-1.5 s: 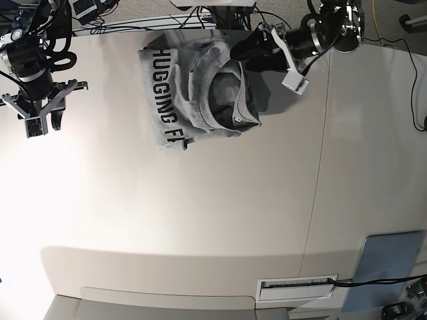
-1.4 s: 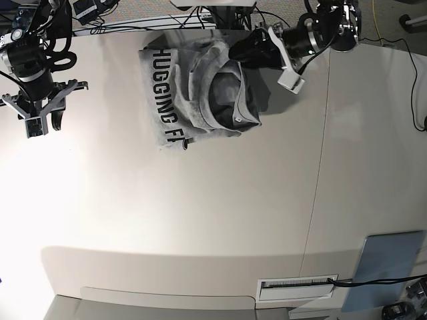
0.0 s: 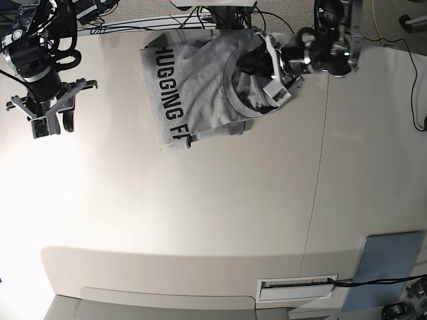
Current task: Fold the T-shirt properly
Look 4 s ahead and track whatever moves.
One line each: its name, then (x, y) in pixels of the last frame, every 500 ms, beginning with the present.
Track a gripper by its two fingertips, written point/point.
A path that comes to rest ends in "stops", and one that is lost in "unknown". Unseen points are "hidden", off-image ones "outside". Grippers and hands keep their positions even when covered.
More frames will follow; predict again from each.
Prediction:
grey T-shirt with black lettering: (211, 85) (219, 107) (216, 112) (222, 117) (228, 123) stops
robot's left gripper: (244, 71)/(241, 67) (260, 130)/(257, 127) (275, 146)/(271, 143) (266, 90)/(263, 88) (282, 130)/(278, 129) (284, 156)/(282, 155) (338, 102)/(335, 101) outside outside
robot's right gripper: (75, 121)/(65, 124) (99, 124)/(92, 126) (125, 148)/(125, 148) (157, 143)/(156, 143) (164, 110)/(164, 110) (163, 104)/(163, 104) (88, 70)/(87, 70) outside outside

